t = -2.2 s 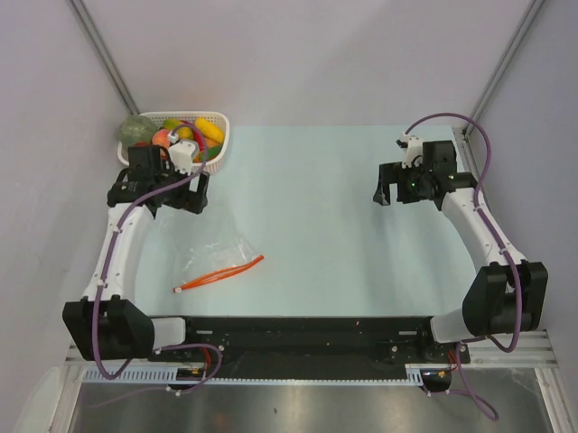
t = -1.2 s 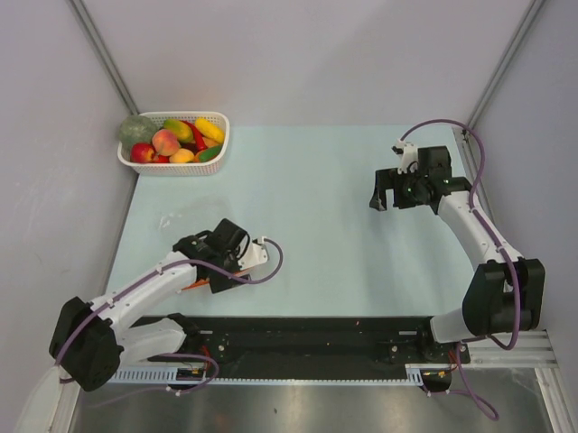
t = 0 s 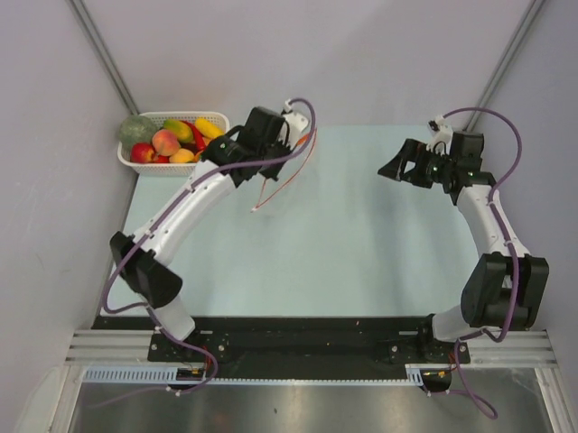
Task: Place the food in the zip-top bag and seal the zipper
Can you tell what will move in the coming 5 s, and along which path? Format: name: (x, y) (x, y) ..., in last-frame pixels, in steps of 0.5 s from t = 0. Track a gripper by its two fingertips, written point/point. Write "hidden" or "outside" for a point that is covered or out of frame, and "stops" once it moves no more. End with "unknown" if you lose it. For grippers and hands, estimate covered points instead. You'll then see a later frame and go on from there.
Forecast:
clear zip-top bag with orange zipper: (285, 177) (317, 161) (329, 161) (334, 161) (335, 161) (342, 167) (339, 179) (329, 184) (327, 187) stops
robot's left gripper: (277, 166)/(277, 166) (310, 151)/(310, 151) (327, 152)/(327, 152) (329, 147)/(329, 147) (321, 150)/(321, 150) (288, 148)/(310, 144) (188, 124)/(212, 117) (130, 134)/(156, 122) (133, 151)/(156, 138) (134, 158)/(154, 145) (136, 162)/(152, 152)
robot's right gripper: (380, 171)/(400, 176) (363, 153)/(379, 154) (334, 146)/(359, 145) (335, 143)/(359, 142) (354, 142)/(354, 142) (365, 142)/(365, 142) (336, 164)/(336, 164) (320, 169)/(320, 169) (315, 175)/(315, 175) (313, 185)/(313, 185) (310, 177)/(310, 177)

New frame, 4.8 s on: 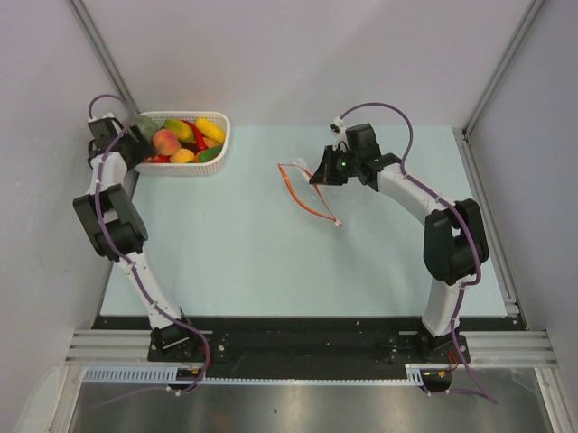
clear zip-top bag with orange zipper: (327, 190) (325, 186) (322, 185) (304, 184) (288, 189) (295, 191) (309, 185) stops
red apple: (142, 153) (142, 152) (165, 145) (265, 141) (281, 161) (283, 183) (330, 207) stops
peach: (165, 142) (165, 142) (165, 142) (165, 142) (165, 142) (165, 142) (165, 142) (165, 142) (165, 140) (164, 135) (205, 107)
robot's left gripper: (136, 164)/(154, 152) (137, 162)/(152, 152) (152, 155)/(166, 147) (264, 144)/(277, 153) (270, 166)/(284, 171) (258, 162)/(280, 171) (158, 123)/(183, 113) (147, 137)/(171, 125) (151, 147)/(175, 135) (155, 136)/(173, 128) (209, 106)/(229, 107)
robot's right gripper: (311, 182)/(311, 182) (309, 173)/(309, 173) (307, 173)/(307, 173) (296, 159)/(296, 159) (292, 165)/(292, 165) (296, 162)/(296, 162) stops

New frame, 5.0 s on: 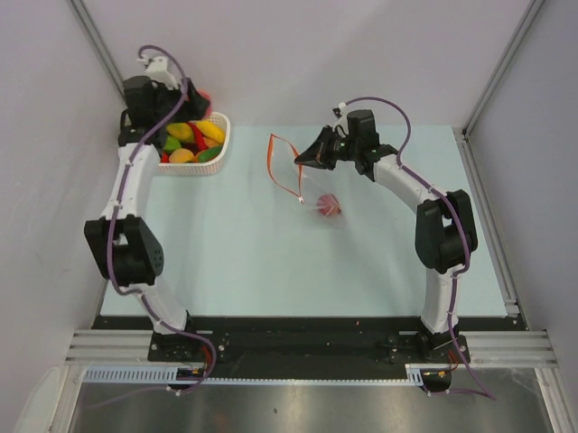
red apple: (329, 206) (329, 206) (320, 205) stops
peach: (199, 103) (271, 149) (297, 185) (306, 189) stops
green netted melon: hidden (138, 133) (138, 133) (138, 133) (138, 133) hidden hidden hidden (146, 132) (167, 120) (222, 93)
robot's left gripper: (188, 103)/(208, 102) (274, 147)/(290, 155) (266, 144)/(289, 149) (152, 130)/(177, 120) (140, 146)/(162, 137) (143, 146)/(166, 141) (147, 151)/(162, 149) (155, 149)/(155, 149) (148, 128)/(148, 128) (152, 98)/(152, 98) (206, 53)/(206, 53)
robot's right gripper: (297, 161)/(297, 161) (294, 159)/(294, 159) (297, 153)/(297, 153) (302, 150)/(302, 150) (302, 151)/(302, 151) (302, 153)/(302, 153) (304, 154)/(304, 154) (304, 155)/(304, 155) (303, 155)/(303, 155) (302, 157)/(302, 157) (295, 155)/(295, 155)

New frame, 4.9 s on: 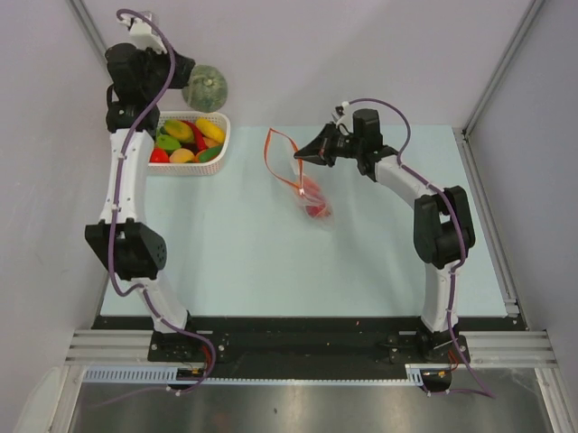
green netted melon: (204, 88) (284, 107) (291, 129) (294, 145) (294, 161) (300, 185) (303, 191) stops
robot's left gripper: (192, 61)/(192, 61) (271, 67)/(271, 67) (291, 129)/(291, 129) (278, 131)/(278, 131) (293, 137)/(293, 137) (304, 140)/(304, 141) (264, 150)/(271, 149) (271, 184)/(282, 192) (279, 190)/(279, 190) (293, 180)/(293, 180) (287, 170)/(287, 170)
robot's right gripper: (296, 156)/(296, 156) (297, 154)/(297, 154) (312, 150)/(312, 150) (315, 149)/(315, 149) (313, 147)/(313, 147) (311, 149)/(311, 149) (311, 150)/(311, 150) (311, 148)/(311, 148) (310, 149)/(310, 149) (303, 154)/(303, 154) (301, 158)/(301, 158)

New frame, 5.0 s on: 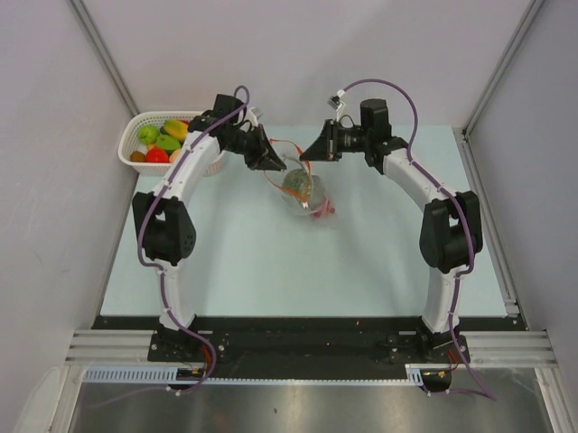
red apple: (322, 207) (323, 206) (323, 193) (322, 189) (323, 189) (300, 213) (293, 225) stops
peach: hidden hidden (297, 177) (298, 178) (297, 179) (281, 191) (280, 193) (285, 192) (285, 191) (285, 191) hidden
green pepper: hidden hidden hidden hidden hidden hidden hidden (210, 153) (210, 153) (209, 153) (201, 135)
robot's left gripper: (286, 168)/(286, 168) (268, 162)/(286, 153) (243, 164)/(265, 163) (247, 193)/(267, 190) (260, 191)/(275, 189) (279, 183)/(279, 183) (275, 179)/(278, 178) (192, 125)/(217, 125) (194, 147)/(212, 146) (203, 158)/(216, 155) (200, 148)/(206, 146)
robot's right gripper: (301, 158)/(301, 158) (304, 150)/(304, 150) (307, 145)/(307, 145) (307, 149)/(307, 149) (304, 150)/(304, 150) (310, 152)/(310, 152) (317, 161)/(317, 161) (316, 157)/(316, 157) (315, 157)/(315, 157) stops

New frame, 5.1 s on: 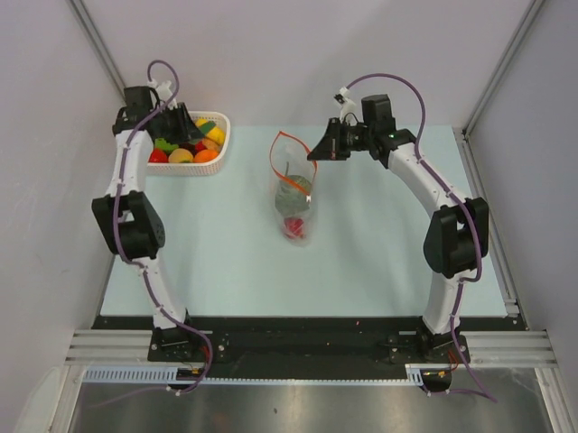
green pepper: (200, 132) (262, 142) (265, 161) (276, 175) (277, 176) (278, 175) stops
robot's left gripper: (198, 138)/(205, 136) (251, 152)/(255, 151) (258, 168)/(264, 163) (259, 155)/(280, 137) (182, 110)/(204, 95) (172, 136)/(188, 130) (181, 135)/(197, 131) (191, 142)/(205, 139) (193, 143)/(204, 141) (202, 146)/(207, 146) (186, 114)/(193, 113)

